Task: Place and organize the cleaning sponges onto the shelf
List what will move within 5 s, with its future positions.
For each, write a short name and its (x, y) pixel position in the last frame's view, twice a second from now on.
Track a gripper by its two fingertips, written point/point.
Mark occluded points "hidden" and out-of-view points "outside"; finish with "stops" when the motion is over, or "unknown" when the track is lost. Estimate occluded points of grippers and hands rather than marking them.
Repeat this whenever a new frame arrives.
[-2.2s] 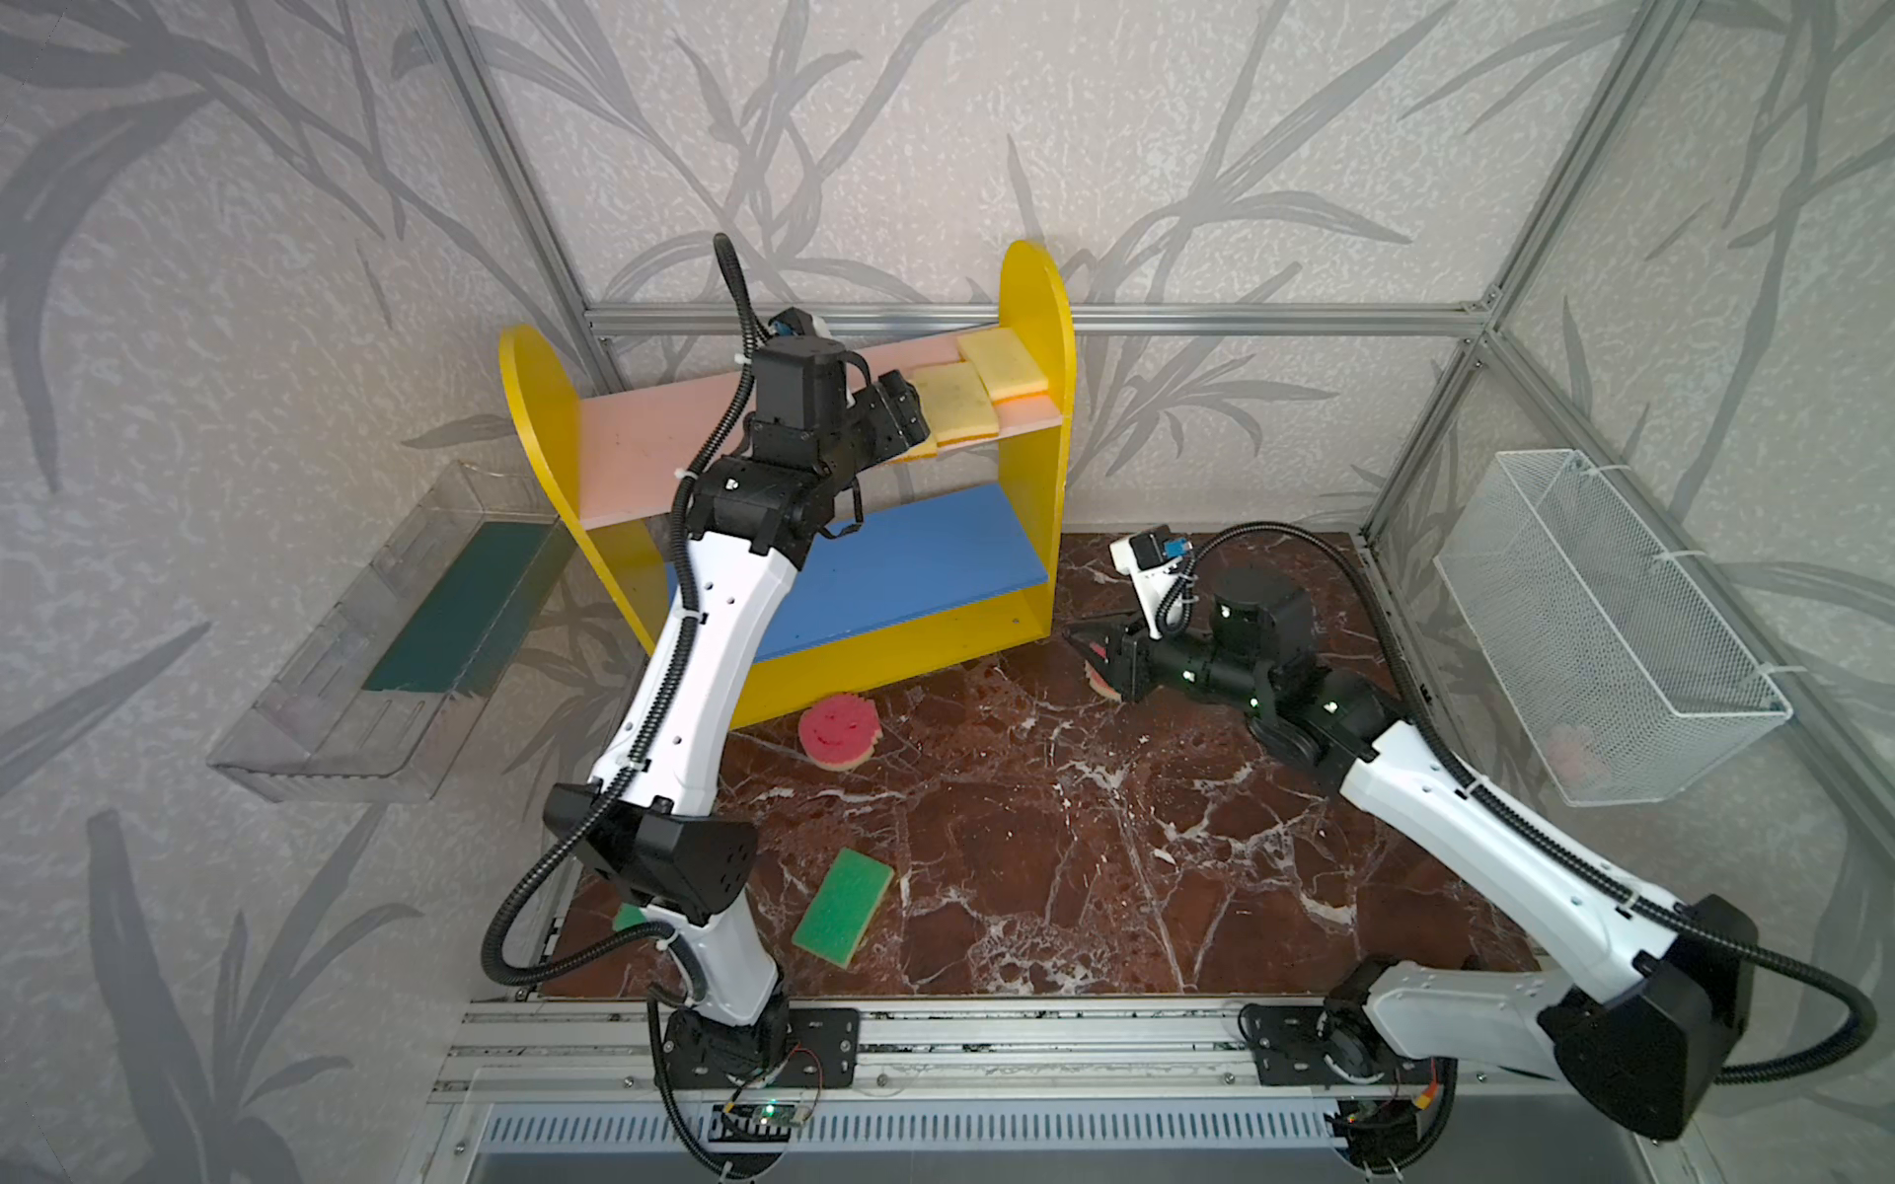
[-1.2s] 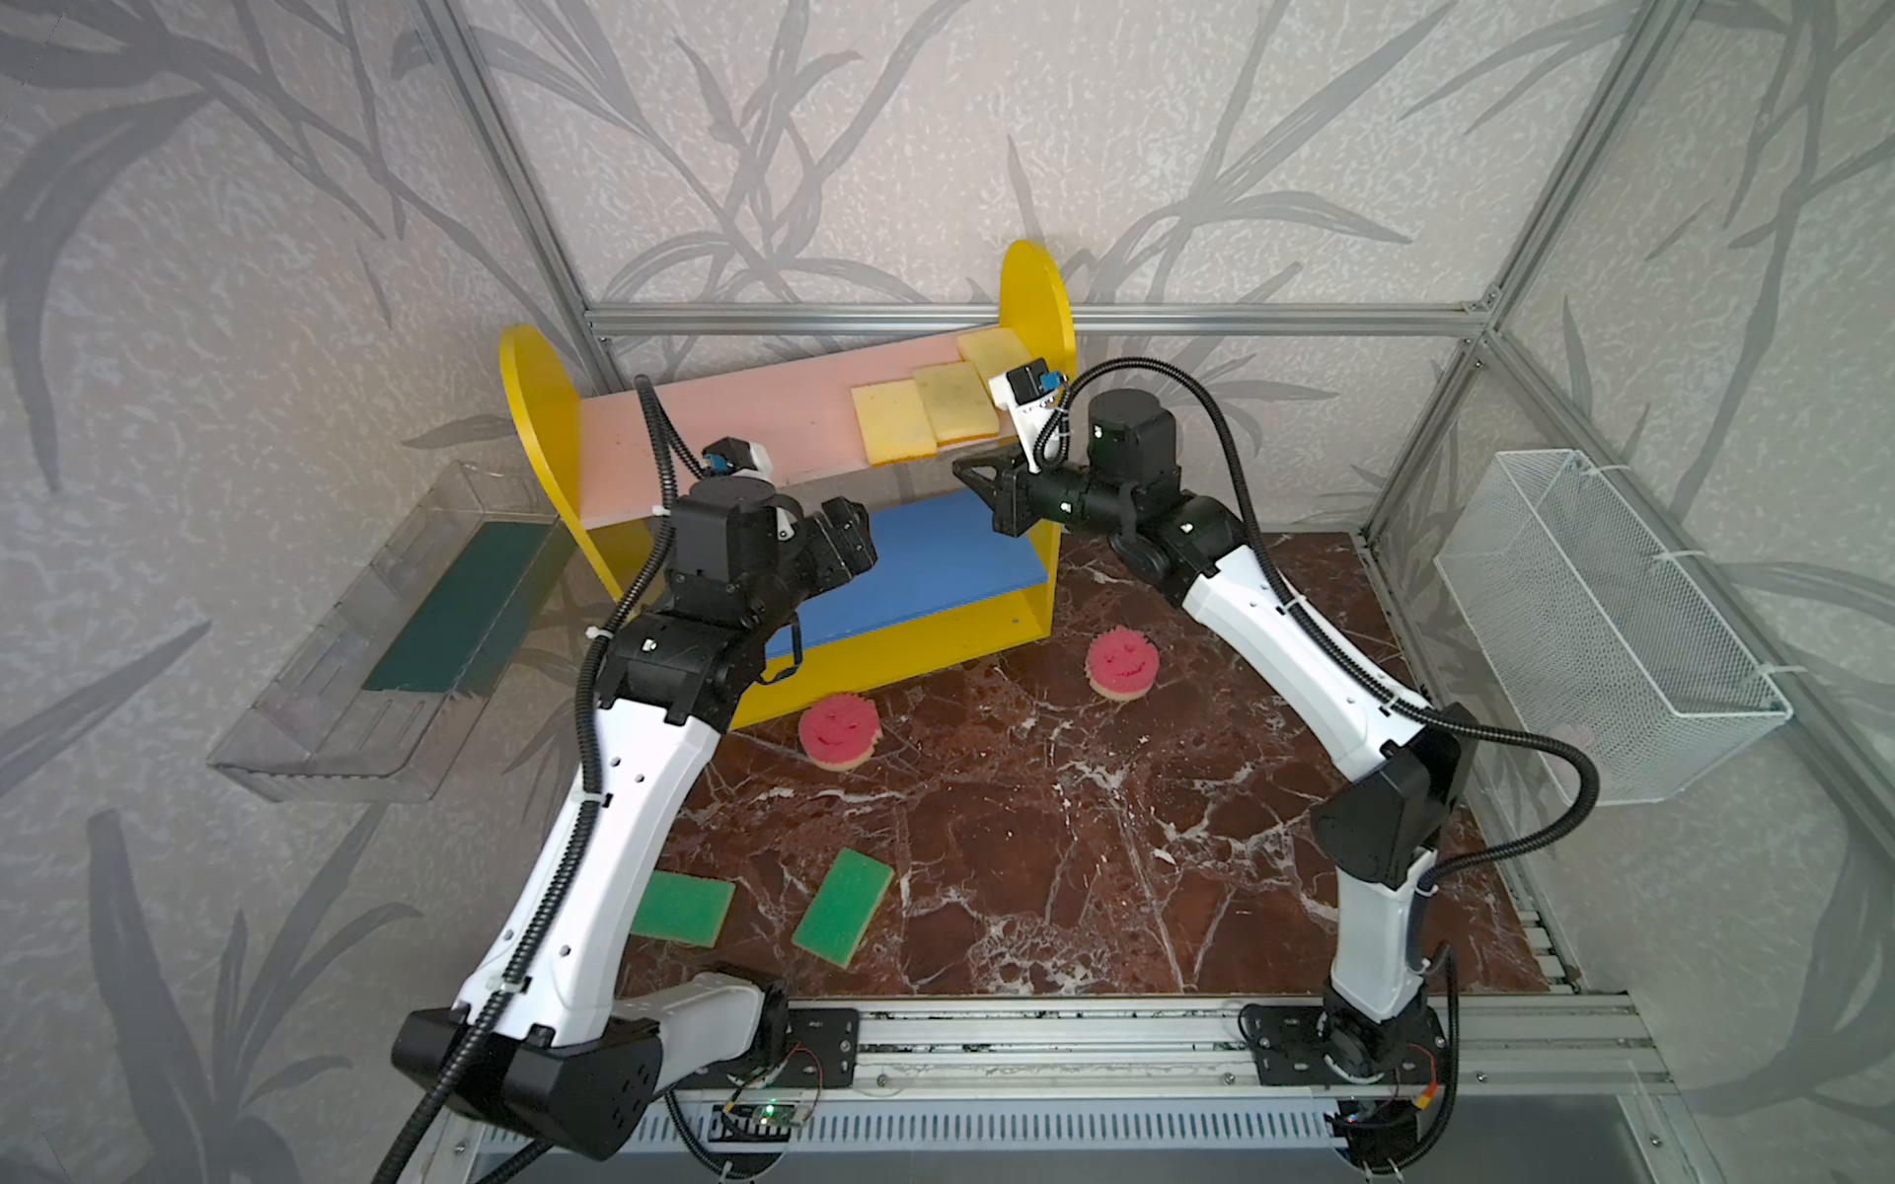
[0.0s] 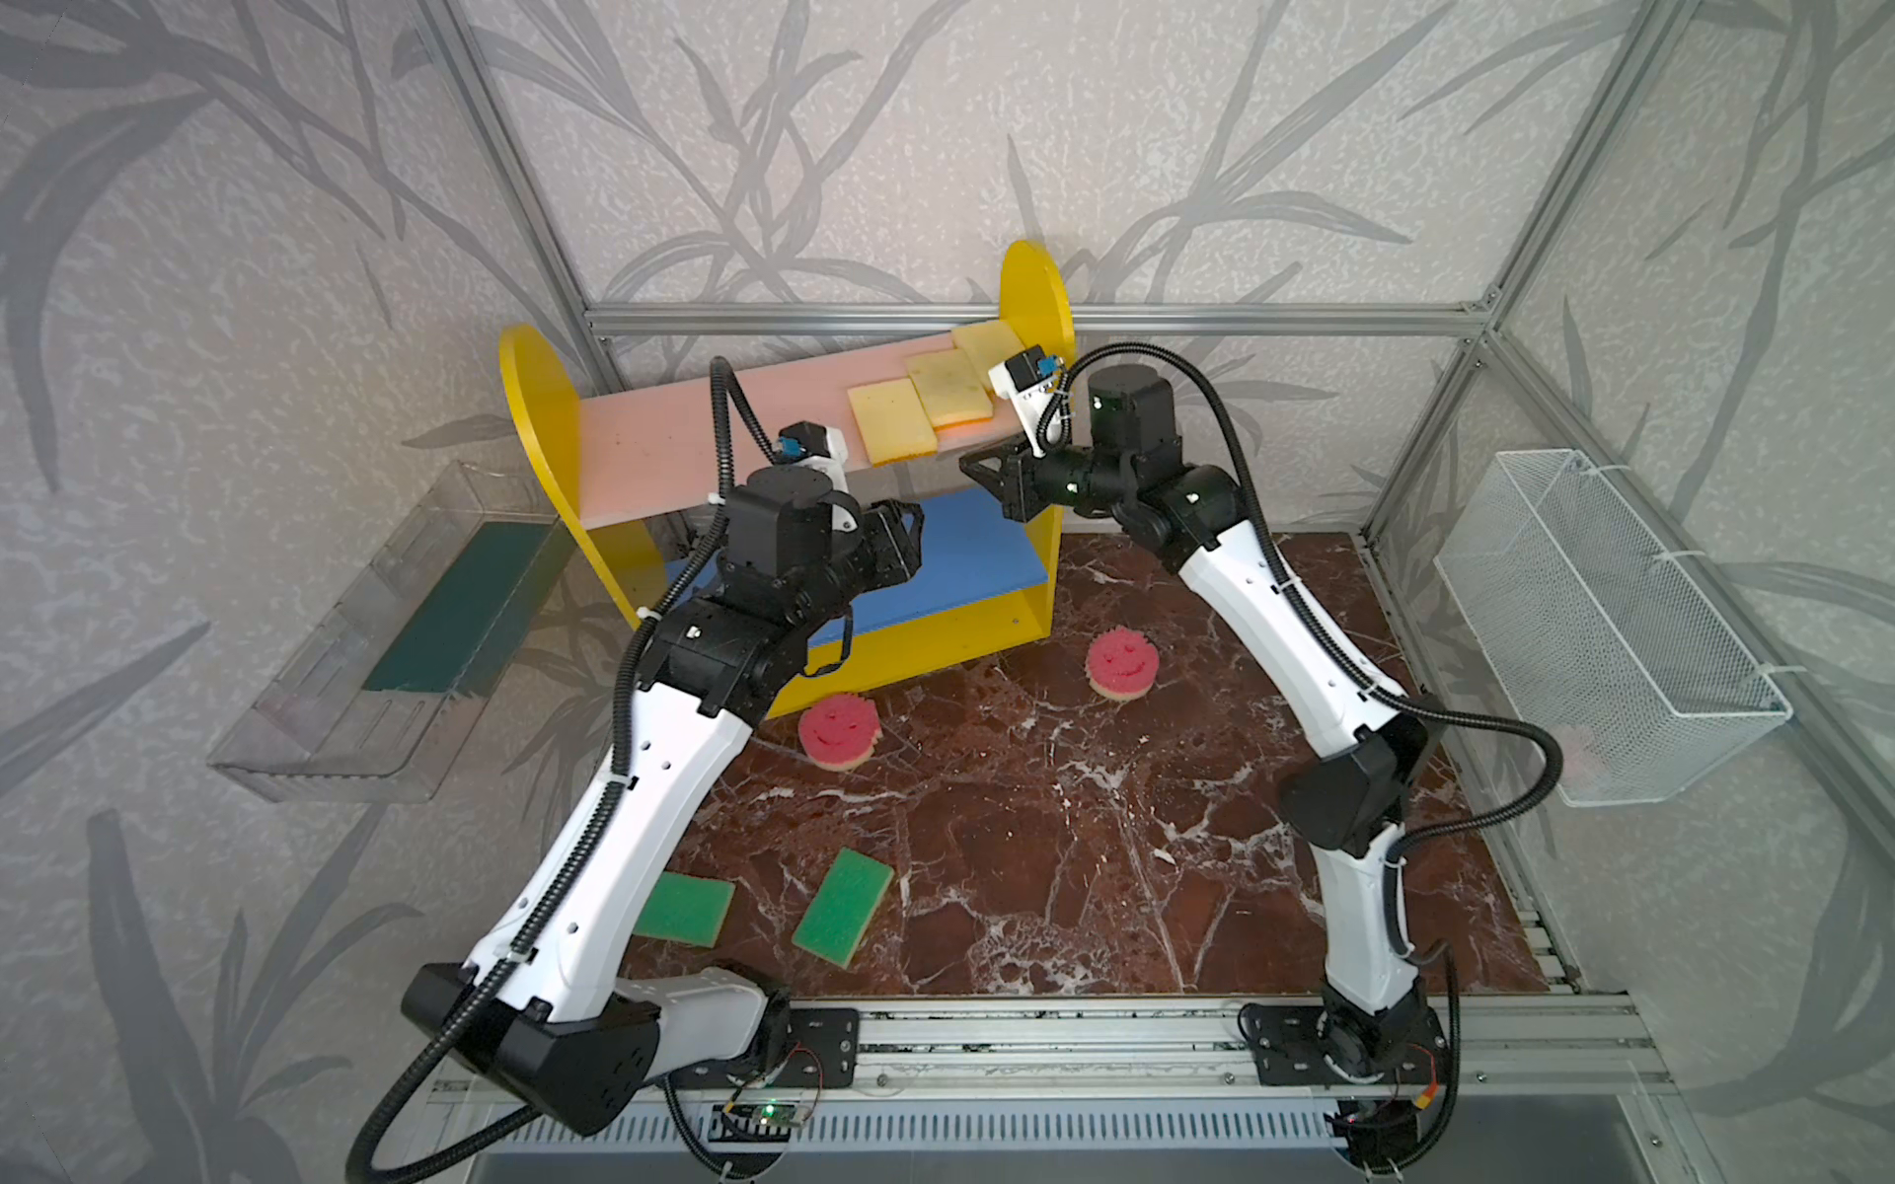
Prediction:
pink smiley sponge: (838, 731) (838, 731) (838, 731) (838, 731) (838, 731) (838, 731) (838, 731) (837, 731) (838, 730) (877, 733) (971, 684)
robot's left gripper: (880, 520)/(917, 510) (915, 462)/(943, 455) (914, 439)/(943, 432) (876, 488)/(938, 473) (832, 694)/(887, 677) (793, 801)/(853, 773) (782, 815)/(841, 783) stops
robot's right gripper: (962, 461)/(965, 459) (1059, 563)/(1067, 558) (1095, 634)/(1102, 629) (1069, 650)/(1106, 628) (997, 752)/(1038, 724) (903, 795)/(944, 770) (867, 748)/(900, 741) (856, 729)/(888, 727) (860, 717)/(868, 716) (906, 732)/(911, 732) (1002, 682)/(1005, 683)

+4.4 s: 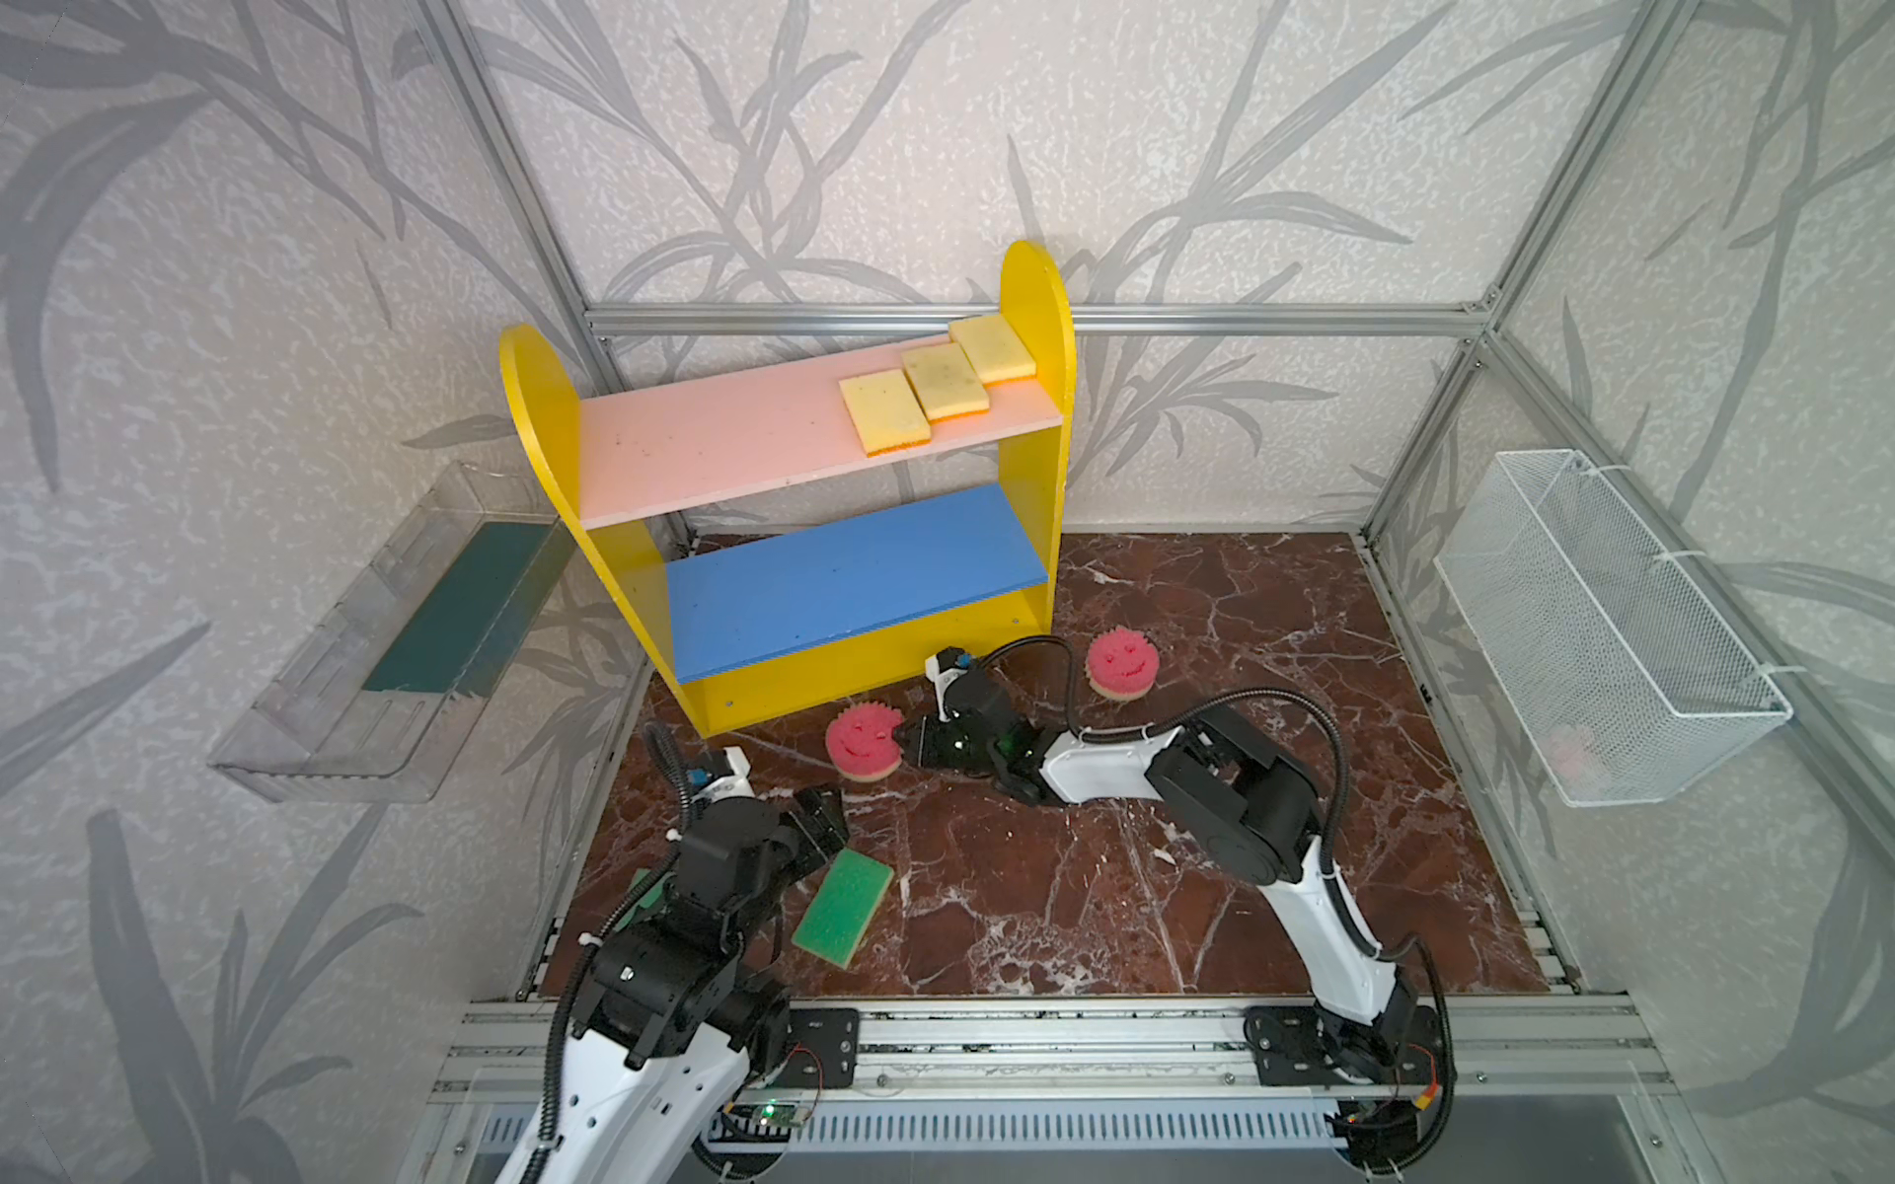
pink smiley sponge: (864, 740) (959, 690) (992, 604) (1000, 556) stops
robot's left gripper: (783, 821)/(838, 788) (785, 816)/(840, 784) (794, 807)/(849, 777) (801, 799)/(856, 770) (801, 798)/(857, 769) (801, 801)/(857, 772) (801, 798)/(856, 769) (800, 798)/(857, 769) (839, 779)/(899, 755) (937, 732)/(996, 719) (931, 752)/(989, 737)
robot's right gripper: (895, 729)/(900, 730) (990, 686)/(993, 687) (1028, 614)/(1030, 615) (1031, 560)/(1032, 562) (1016, 548)/(1031, 566) (1003, 552)/(1033, 578) (1001, 558)/(1027, 580) (1002, 537)/(1025, 561) (1065, 616)/(1091, 634) (1174, 651)/(1193, 671) (1156, 649)/(1173, 667)

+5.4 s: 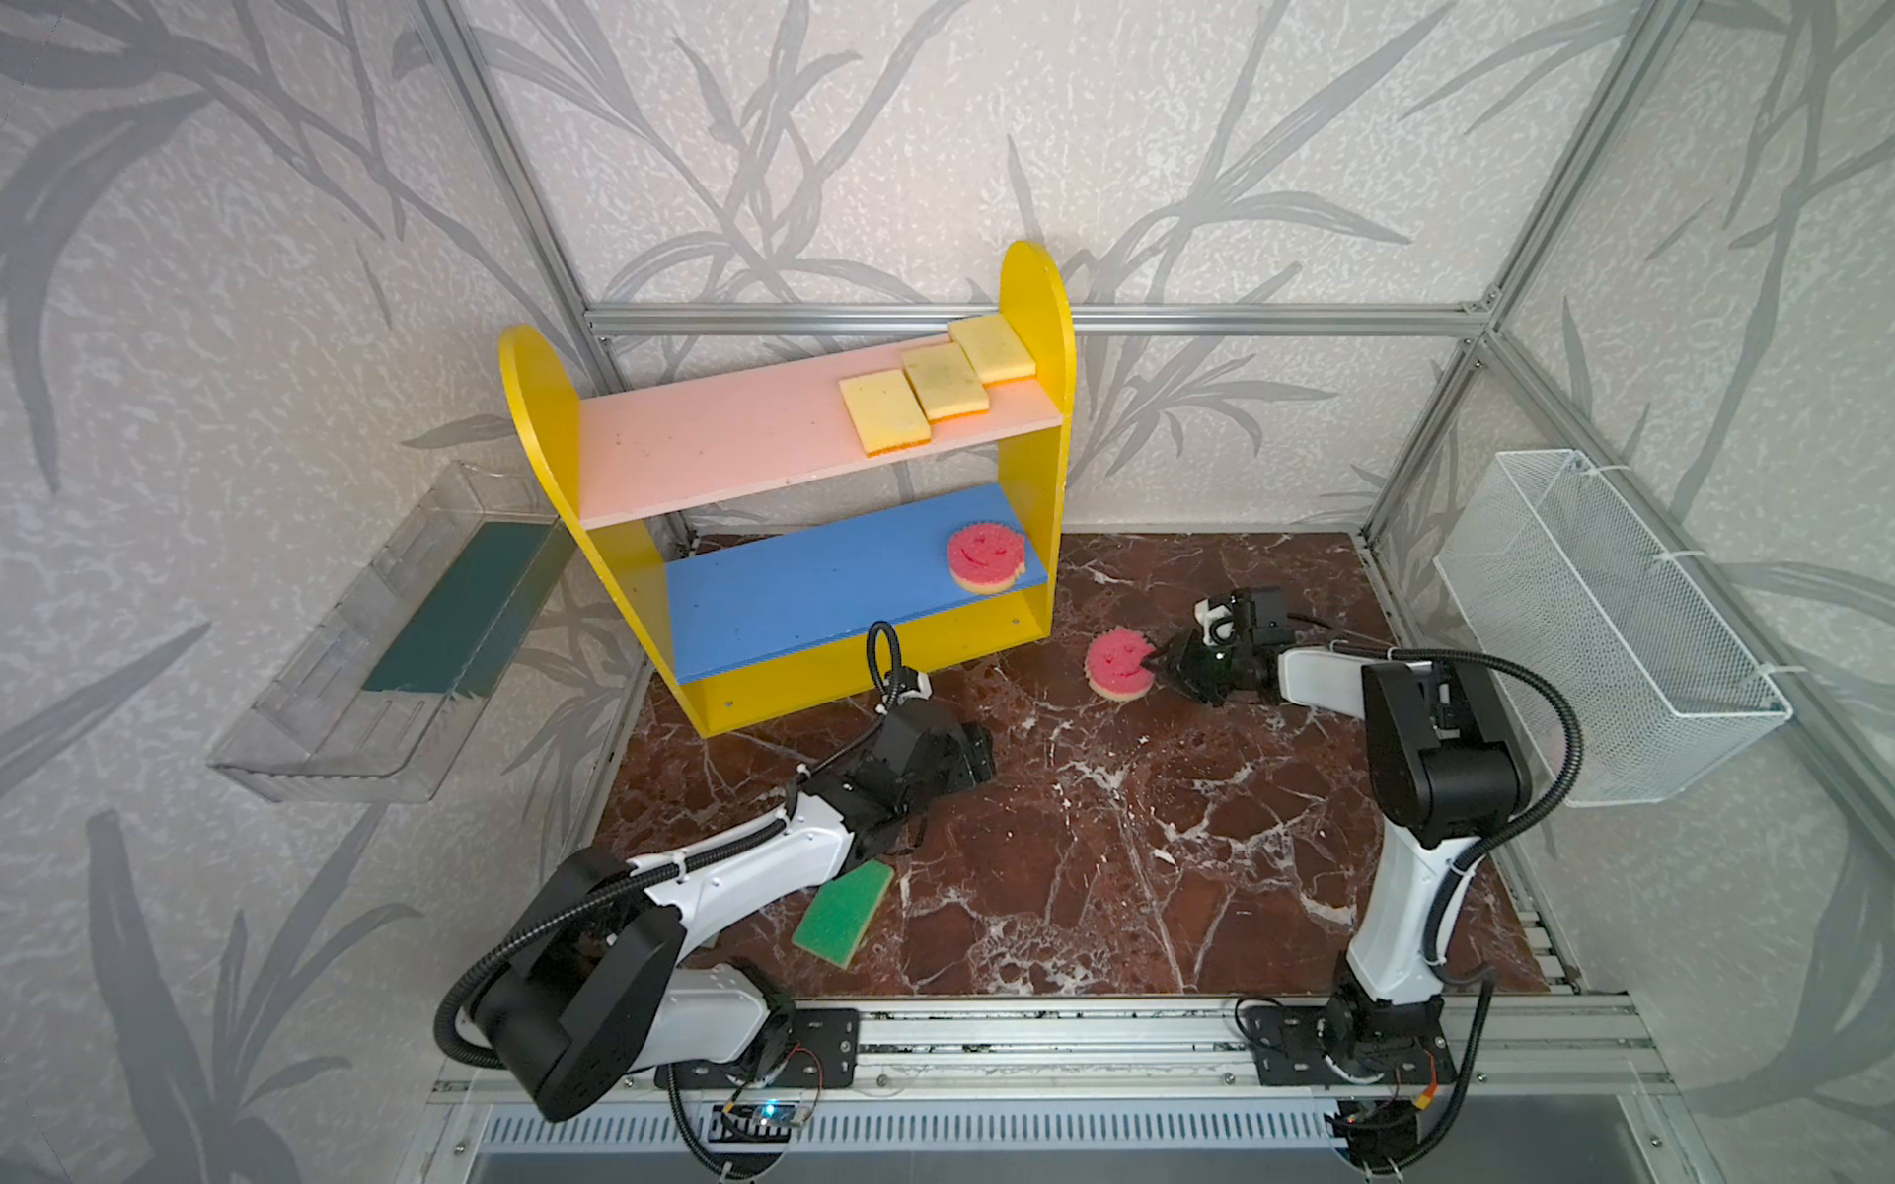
pink smiley sponge: (1119, 663) (1117, 671) (1061, 650) (966, 609) (911, 563) (897, 570) stops
robot's left gripper: (931, 751)/(988, 735) (919, 742)/(974, 723) (865, 778)/(918, 752) (848, 810)/(899, 781) (847, 819)/(898, 791) (853, 821)/(905, 794) (851, 823)/(903, 796) (839, 773)/(893, 747) (819, 703)/(880, 673) (826, 631)/(884, 599) (855, 610)/(908, 578)
robot's right gripper: (1143, 662)/(1158, 676) (1146, 674)/(1150, 678) (1097, 663)/(1100, 665) (991, 607)/(994, 609) (939, 562)/(942, 563) (924, 559)/(930, 560) (916, 556)/(933, 561) (942, 595)/(971, 600) (1029, 676)/(1069, 669) (1069, 739)/(1117, 722) (1071, 736)/(1118, 719)

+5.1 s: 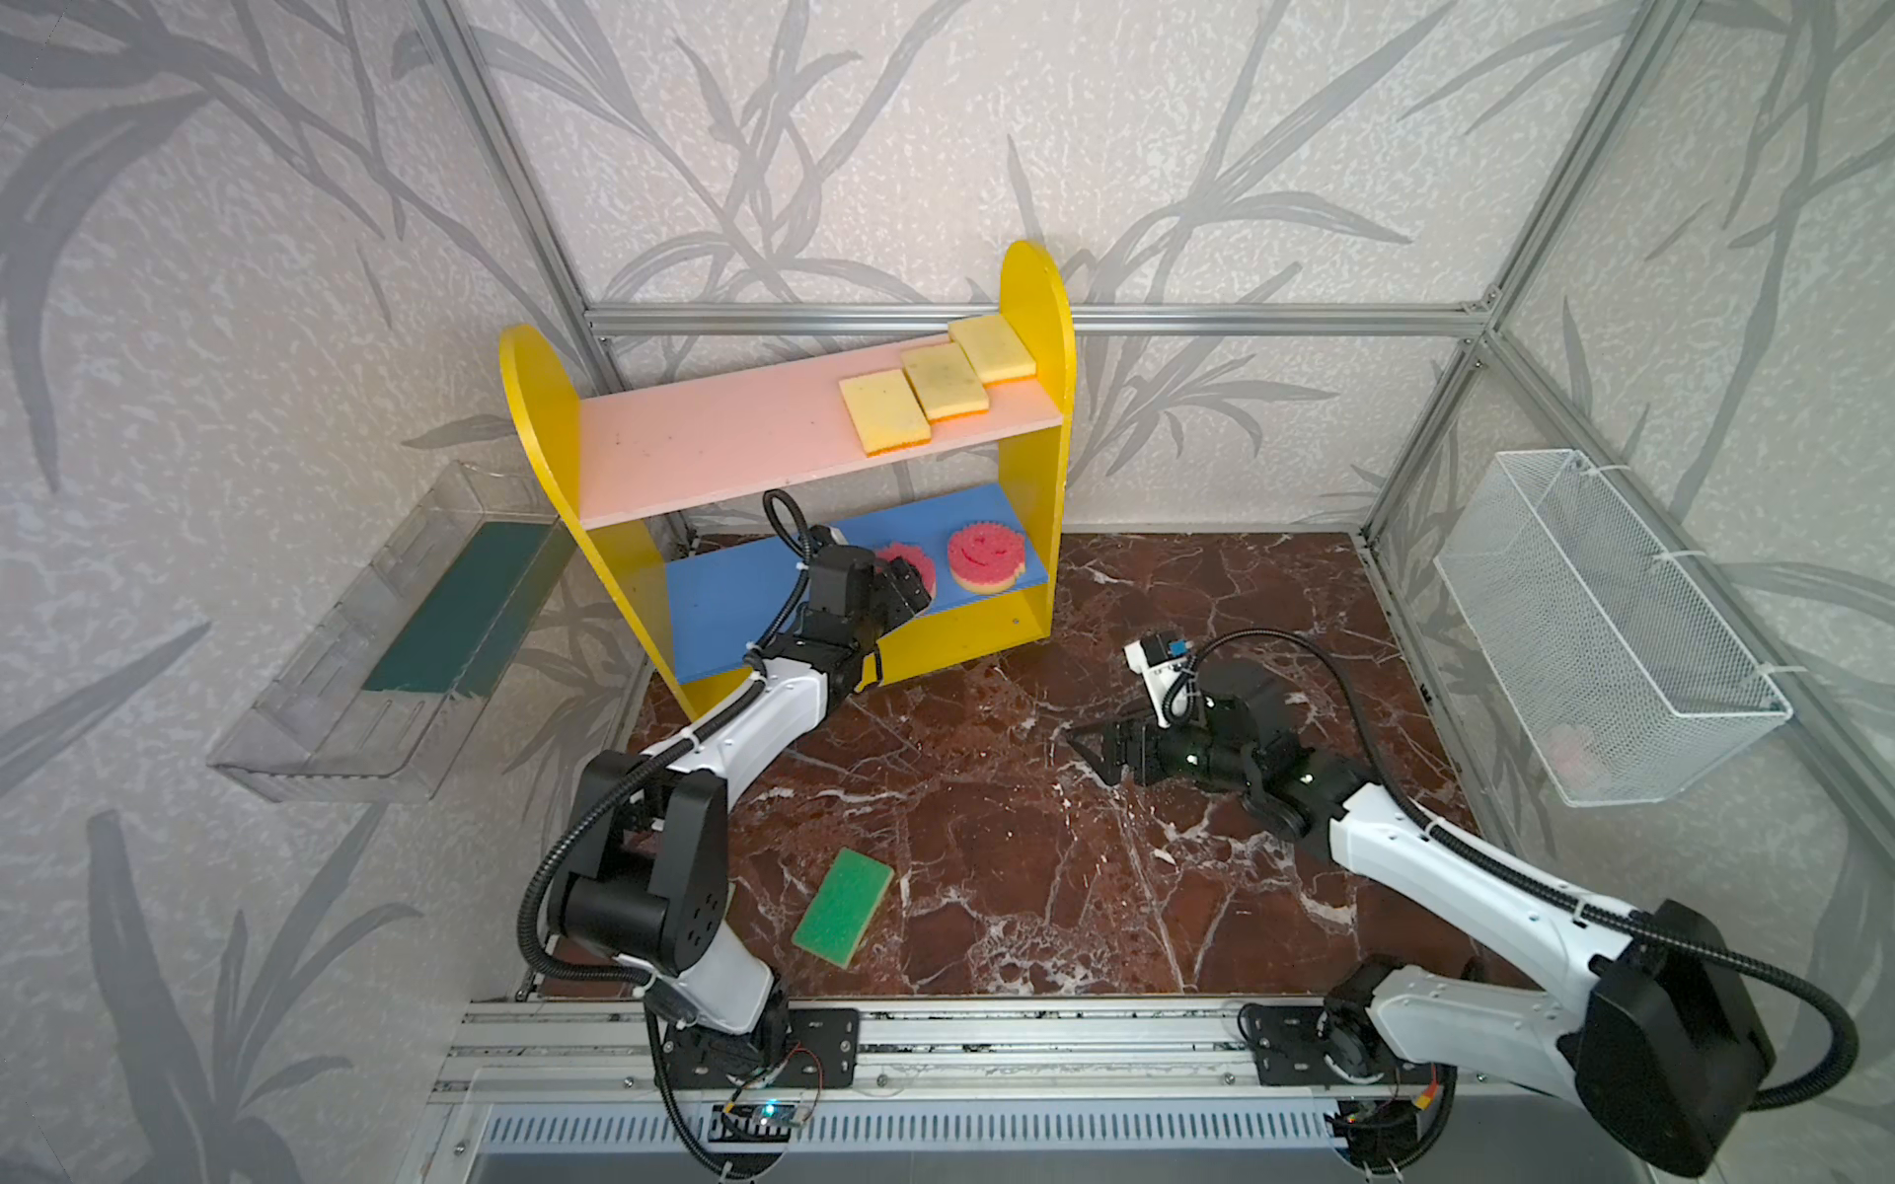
green rectangular sponge: (844, 906) (844, 906) (844, 906) (844, 906) (853, 903) (939, 866) (961, 854) (960, 850) (947, 850) stops
robot's left gripper: (861, 601)/(913, 569) (864, 598)/(918, 567) (828, 708)/(893, 681) (803, 871)/(876, 847) (815, 902)/(881, 870) (908, 856)/(971, 832) (910, 798)/(971, 768) (846, 859)/(903, 823) (850, 876)/(895, 847) (845, 883)/(901, 852) (830, 867)/(888, 835)
robot's right gripper: (1070, 736)/(1118, 720) (1069, 739)/(1116, 725) (1064, 750)/(1108, 736) (1072, 780)/(1116, 765) (1067, 779)/(1110, 765) (1069, 783)/(1113, 772) (1077, 814)/(1108, 812) (989, 848)/(1019, 849) (928, 807)/(956, 808) (963, 849)/(1007, 810) (979, 898)/(1005, 829)

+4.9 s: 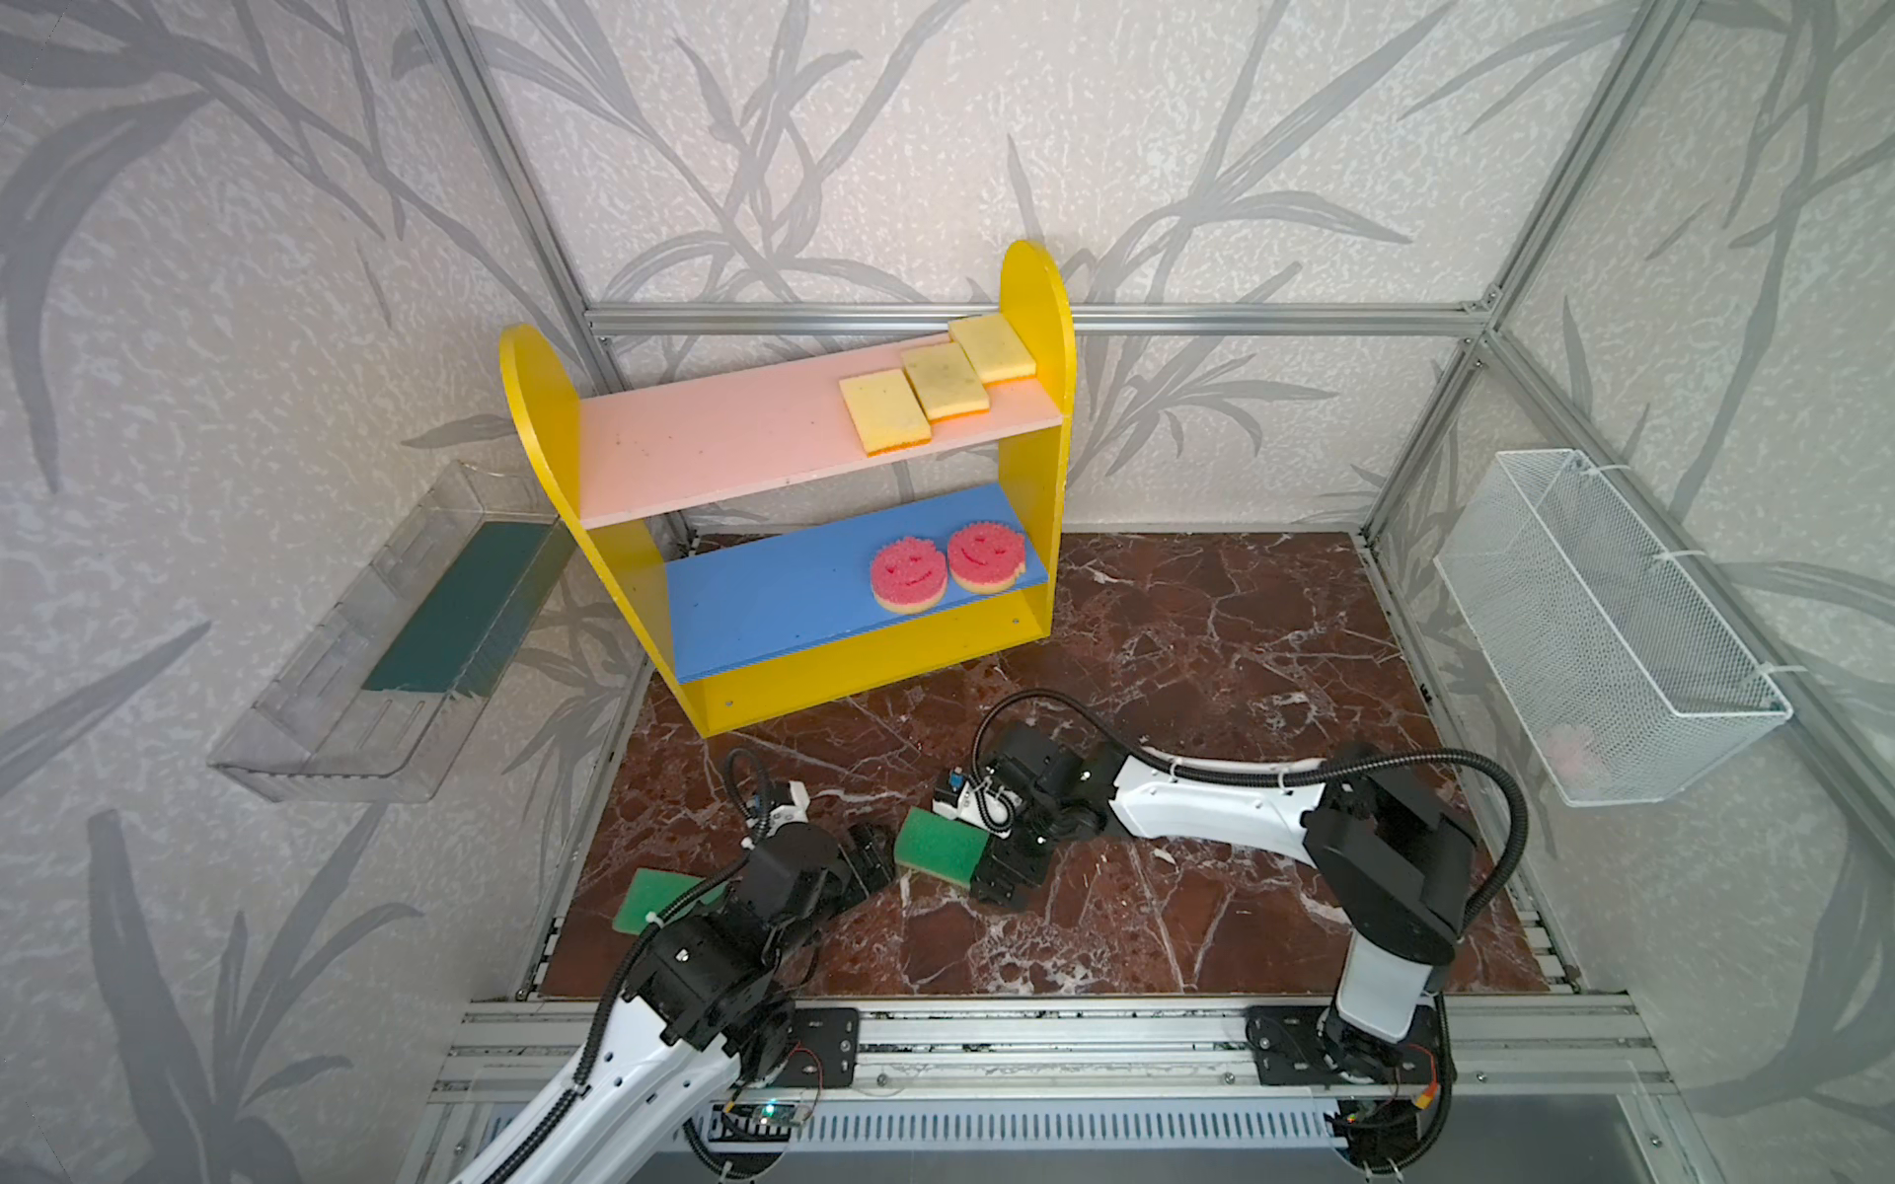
green rectangular sponge: (942, 847) (936, 844) (930, 846) (930, 845) (928, 845) (927, 847) (930, 845) (970, 757) (1007, 658) (1010, 619) (1007, 610)
robot's right gripper: (976, 896)/(1003, 829) (975, 886)/(999, 823) (962, 896)/(983, 827) (958, 888)/(977, 814) (971, 860)/(982, 789) (966, 869)/(973, 813) (969, 852)/(971, 846) (1004, 789)/(1007, 788) (1019, 684)/(1022, 685) (1003, 641)/(1008, 645) (983, 623)/(1010, 647)

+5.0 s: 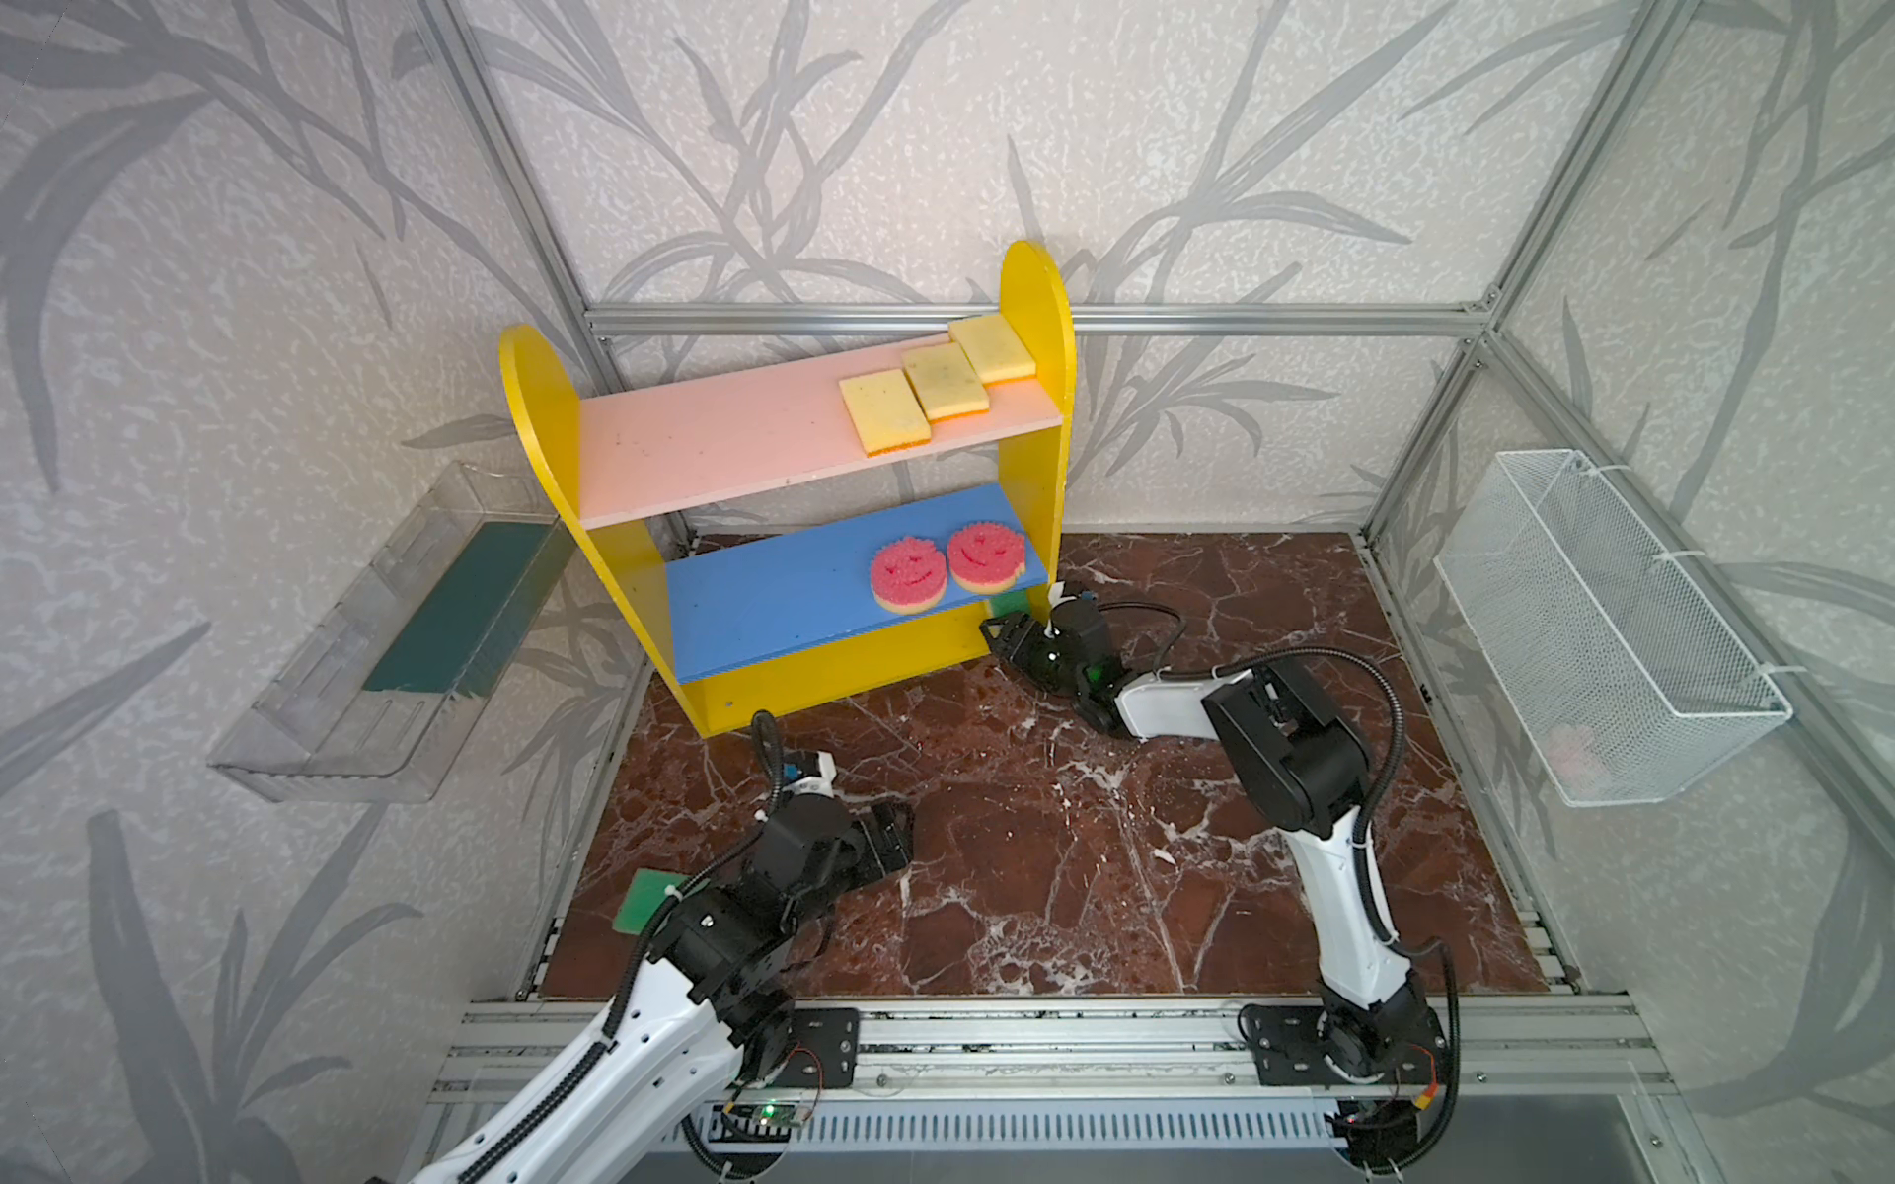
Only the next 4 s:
robot's left gripper: (850, 834)/(911, 813) (845, 834)/(907, 812) (841, 835)/(904, 811) (843, 834)/(906, 809) (843, 831)/(906, 806) (843, 831)/(906, 807) (844, 831)/(908, 806) (826, 821)/(892, 790) (742, 853)/(805, 795)
robot's right gripper: (983, 623)/(1010, 647) (991, 639)/(1008, 654) (1002, 636)/(1005, 641) (992, 631)/(1007, 647) (1003, 653)/(1003, 654) (1006, 656)/(1007, 657) (1006, 642)/(1006, 643) (1007, 646)/(1014, 655) (1029, 687)/(1040, 701)

